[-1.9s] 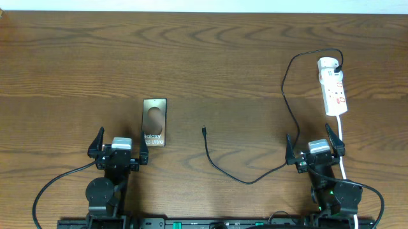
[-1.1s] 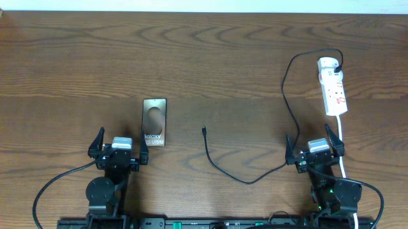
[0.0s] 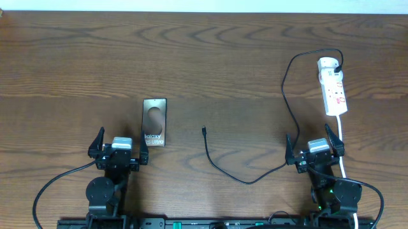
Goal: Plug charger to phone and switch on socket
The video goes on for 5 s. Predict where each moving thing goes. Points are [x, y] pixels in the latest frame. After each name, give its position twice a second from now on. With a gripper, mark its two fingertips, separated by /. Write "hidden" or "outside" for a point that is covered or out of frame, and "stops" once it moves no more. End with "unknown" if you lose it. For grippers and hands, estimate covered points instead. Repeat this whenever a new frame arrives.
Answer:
robot's left gripper: [106, 128]/[141, 132] [106, 128]/[141, 132] [106, 128]/[141, 132] [107, 128]/[142, 131] [105, 106]/[141, 111] [112, 90]/[147, 96] [120, 79]/[153, 86] [121, 79]/[154, 84] [128, 88]/[159, 92] [127, 83]/[158, 86] [137, 85]/[167, 87]

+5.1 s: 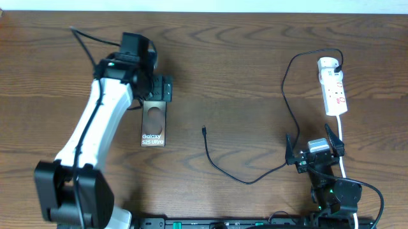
Galaxy smartphone: [154, 122] [154, 122] [154, 122] [154, 122] [154, 122] [156, 123] [157, 123] [156, 121] [157, 116] [158, 113] [160, 112]
robot's left gripper: [138, 92]/[168, 93] [134, 115]/[163, 111] [139, 119]/[166, 115] [140, 121]/[168, 117] [142, 122]/[170, 120] [145, 123]/[170, 121] [147, 123]/[167, 122] [145, 124]/[166, 123] [144, 112]/[164, 105] [147, 112]/[166, 102] [149, 114]/[165, 100]

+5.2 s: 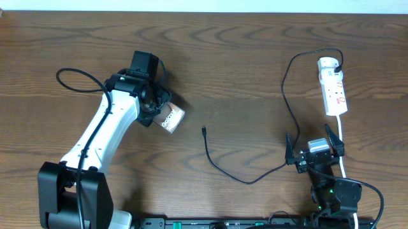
Galaxy smartphone: [161, 112] [165, 112] [167, 111] [171, 108] [182, 100] [181, 99] [164, 101] [155, 104] [154, 107] [160, 109] [163, 108]
robot's left gripper: [150, 115]/[164, 99] [156, 118]/[166, 98] [158, 118]/[167, 98] [167, 115]/[175, 94] [185, 111]/[188, 88] [184, 110]/[187, 87] [161, 110]/[165, 88] [148, 115]/[153, 94] [150, 116]/[155, 95] [157, 117]/[162, 96] [160, 117]/[166, 96]
robot's right gripper: [288, 134]/[323, 125] [288, 134]/[323, 125] [288, 134]/[323, 125] [281, 132]/[314, 121] [273, 119]/[300, 110] [236, 104]/[259, 95] [208, 82]/[224, 74] [177, 95]/[189, 92] [164, 105]/[174, 104] [165, 106]/[172, 105] [163, 108]/[169, 107]

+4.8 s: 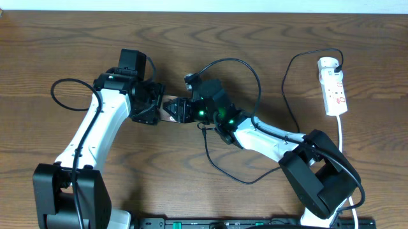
Galaxy smartphone: [162, 109] [165, 109] [173, 107] [199, 81] [206, 53] [212, 41] [219, 39] stops
robot's left gripper: [158, 117]/[164, 96] [161, 117]/[167, 96] [164, 108]/[166, 100] [169, 90]/[177, 75] [185, 58]/[187, 54] [181, 36]/[181, 35] [182, 36]/[182, 36] [183, 47]/[182, 24] [183, 37]/[182, 36] [183, 37]/[182, 36] [184, 48]/[181, 23]
robot's right gripper: [164, 107]/[171, 106] [164, 108]/[168, 108] [167, 110]/[168, 110] [199, 79]/[200, 79] [207, 45]/[207, 46] [227, 37]/[227, 37] stops

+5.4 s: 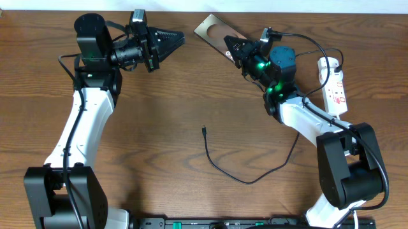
Galaxy smartphone: [221, 39] [221, 40] [221, 40] [215, 43] [191, 51] [187, 50] [185, 48] [182, 46] [177, 47] [170, 51] [163, 55]
robot's left gripper: [182, 37]/[182, 36] [182, 36]/[182, 35] [184, 57]/[186, 43] [186, 65]/[189, 56] [187, 56]/[189, 50] [181, 43]/[183, 38] [179, 35]/[179, 34] [175, 33]/[175, 32] [173, 33]/[173, 32] [168, 38]/[168, 38] [160, 40]/[160, 40]
robot's right gripper: [226, 39]/[226, 39] [226, 40]/[226, 40] [225, 40]/[226, 41] [219, 43]/[219, 44] [195, 51]/[195, 52] [190, 51]/[190, 52] [188, 49]/[188, 49] [187, 47]/[188, 56] [212, 39]/[218, 51] [209, 90]/[220, 94] [202, 114]/[211, 115]

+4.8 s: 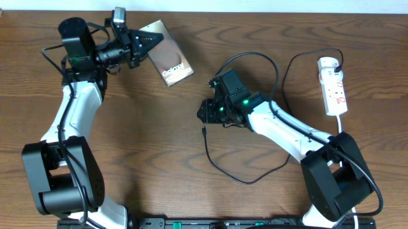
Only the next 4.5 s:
Galaxy smartphone: [166, 53] [163, 57] [162, 58] [163, 62] [163, 61] [160, 60] [156, 60] stops
black charging cable: [280, 119] [280, 119] [280, 119] [280, 119] [280, 119] [282, 115] [284, 111] stops
robot's left gripper: [162, 38]/[162, 38] [161, 41]/[161, 41] [161, 42]/[161, 42] [159, 50]/[159, 49] [156, 48]/[157, 47] [152, 47]/[152, 47] [146, 47]/[146, 46] stops
robot's right gripper: [199, 114]/[209, 115] [203, 114]/[211, 114] [204, 114]/[211, 114] [210, 121]/[214, 122] [203, 132]/[209, 132] [199, 132]/[204, 132] [203, 130]/[203, 130] [216, 102]/[216, 102] [220, 114]/[222, 112] [222, 119]/[227, 116]

